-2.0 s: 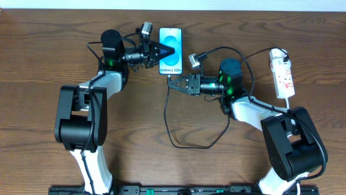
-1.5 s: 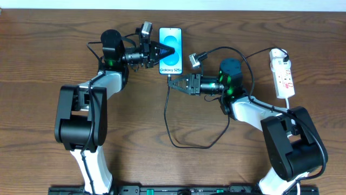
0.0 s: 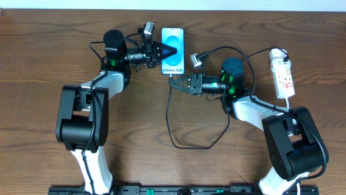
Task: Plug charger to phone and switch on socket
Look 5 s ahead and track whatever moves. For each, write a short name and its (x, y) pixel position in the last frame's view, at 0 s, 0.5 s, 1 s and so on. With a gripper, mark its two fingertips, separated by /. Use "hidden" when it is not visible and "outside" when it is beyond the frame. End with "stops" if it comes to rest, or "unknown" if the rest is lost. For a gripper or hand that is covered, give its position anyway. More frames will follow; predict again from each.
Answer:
blue-screen Galaxy phone: (172, 51) (172, 51) (173, 52) (167, 45) (162, 42) (163, 45) (164, 47) stops
robot's left gripper: (177, 51)/(177, 50) (177, 50)/(177, 50) (178, 52)/(178, 51) (173, 45)/(173, 45) (164, 40)/(164, 40) (165, 42)/(165, 42) (167, 46)/(167, 46) stops

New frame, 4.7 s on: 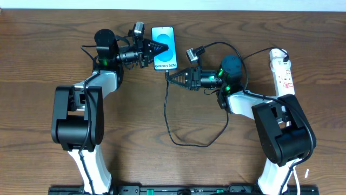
blue-screen Galaxy phone: (164, 48) (164, 48) (164, 48) (164, 48) (164, 48) (164, 48) (164, 48) (165, 48) (162, 46) (151, 43) (139, 49)
black charger cable plug: (167, 75) (167, 75) (167, 75) (166, 75) (166, 76) (166, 76) (166, 75) (166, 75) (166, 75) (161, 79) (154, 84)
robot's left gripper: (168, 47)/(168, 47) (168, 47)/(168, 47) (168, 47)/(168, 47) (168, 47)/(168, 47) (168, 47)/(168, 47) (168, 47)/(168, 47) (168, 47)/(168, 47) (168, 47)/(168, 46) (171, 48)/(171, 47) (148, 38)/(148, 37) (143, 42)/(143, 42)
robot's right gripper: (167, 79)/(167, 79) (166, 79)/(166, 79) (166, 79)/(166, 79) (166, 79)/(166, 79) (166, 81)/(166, 81) (166, 80)/(166, 80) (166, 79)/(166, 79) (166, 79)/(166, 79) (166, 79)/(166, 79) (157, 86)/(157, 86) (158, 85)/(158, 85)

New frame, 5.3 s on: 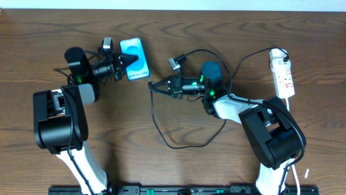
blue-screen Galaxy phone: (135, 59) (137, 58) (142, 58) (138, 57) (138, 57) (138, 57) (138, 57) (138, 57) (138, 57) (138, 57) (136, 55)
black charger cable plug: (150, 85) (142, 86) (141, 88) (145, 86) (145, 84) (145, 83) (145, 83) (145, 83) (145, 82) (144, 79) (143, 80)
robot's left gripper: (138, 58)/(138, 58) (140, 57)/(140, 57) (145, 57)/(145, 57) (140, 56)/(140, 55) (140, 56)/(140, 55) (140, 56)/(140, 55) (140, 56)/(140, 55) (142, 56)/(141, 55) (141, 56)/(141, 55) (142, 56)/(141, 55) (138, 54)/(138, 54)
robot's right gripper: (150, 88)/(150, 88) (143, 89)/(143, 89) (143, 91)/(143, 91) (146, 89)/(146, 89) (146, 87)/(146, 87) (146, 86)/(146, 86) (146, 86)/(146, 86) (146, 86)/(146, 86) (146, 86)/(146, 86) stops

